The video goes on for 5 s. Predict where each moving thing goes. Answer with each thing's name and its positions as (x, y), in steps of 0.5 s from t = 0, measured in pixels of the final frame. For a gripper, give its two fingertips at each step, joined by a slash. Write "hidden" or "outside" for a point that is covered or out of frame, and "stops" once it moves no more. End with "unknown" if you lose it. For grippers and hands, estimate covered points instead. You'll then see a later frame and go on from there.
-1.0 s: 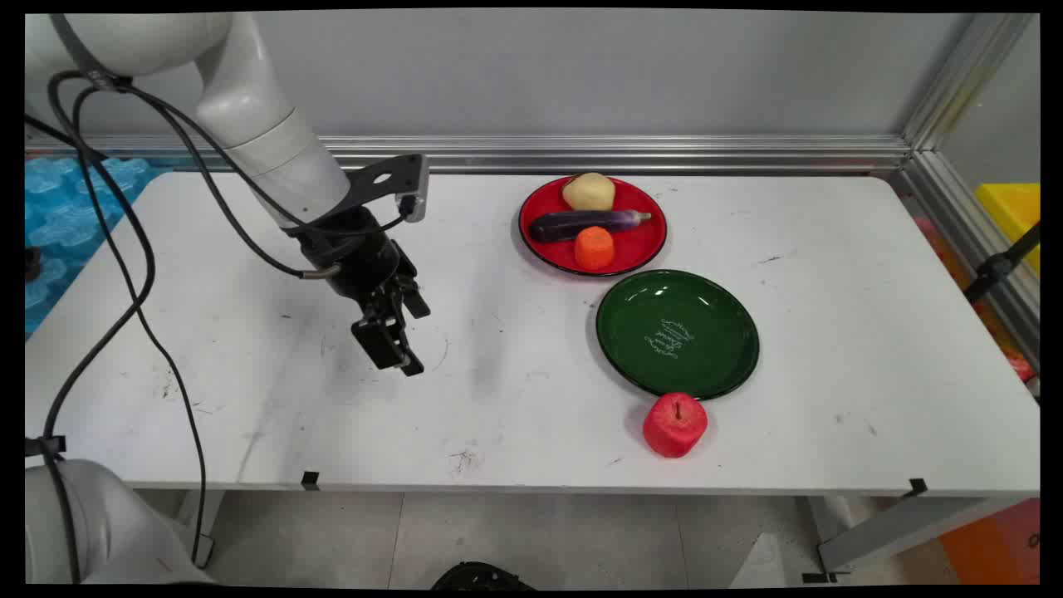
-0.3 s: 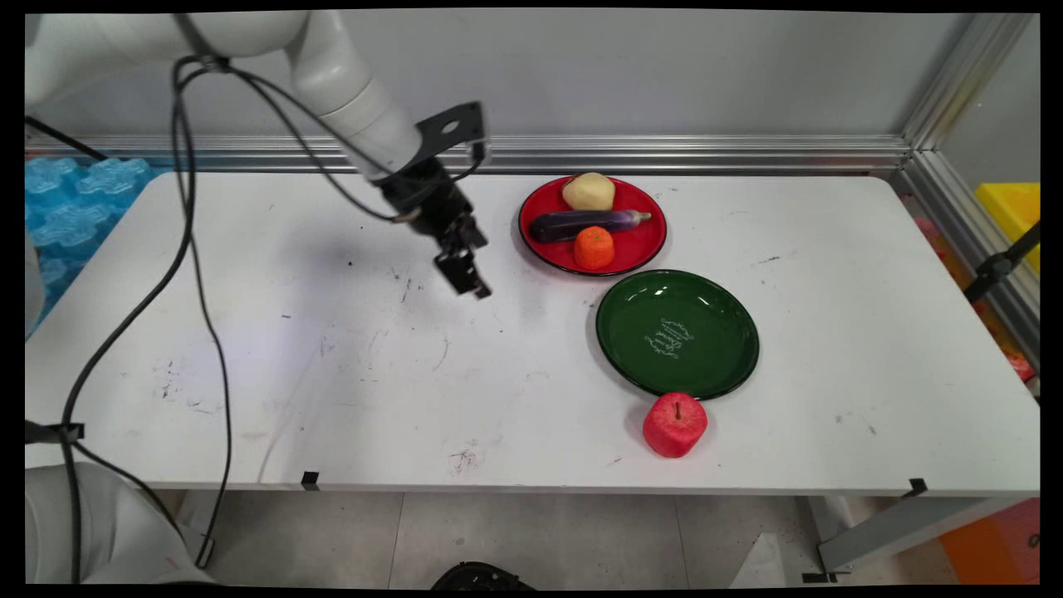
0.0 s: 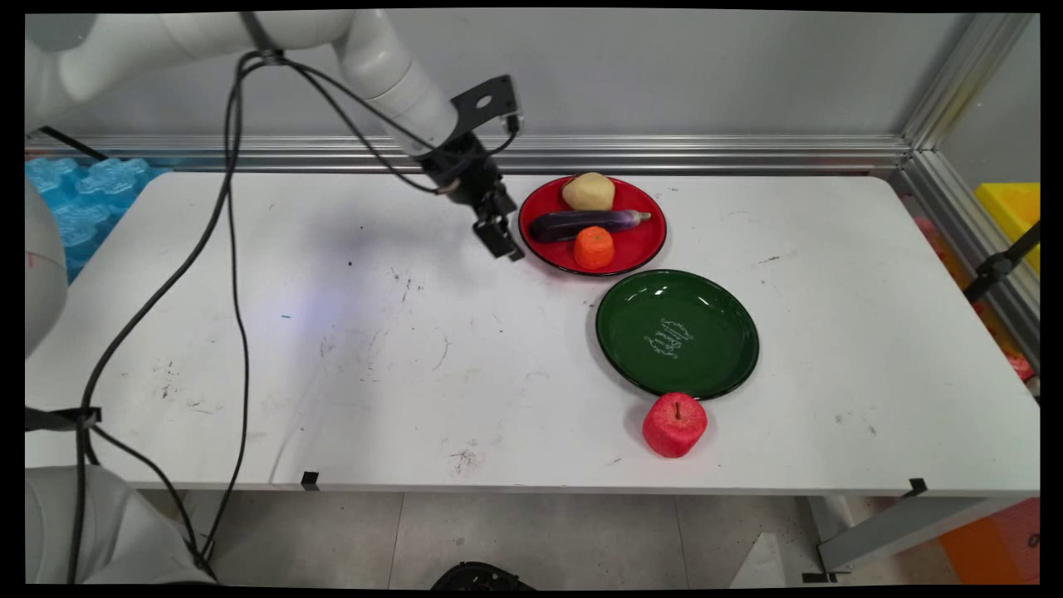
purple eggplant: (585, 224) (585, 224) (585, 224) (585, 224) (592, 219) (606, 199) (593, 206) (556, 235) (519, 264) (505, 280) (505, 285)
robot gripper: (518, 257)/(510, 209) (533, 236)/(526, 191) (544, 231)/(539, 191) (549, 238)/(546, 209) (556, 234)/(553, 210) (569, 216)/(565, 192) (550, 222)/(549, 198) (510, 250)/(512, 223) (473, 279)/(475, 252) (460, 294)/(463, 268) (463, 298)/(466, 273)

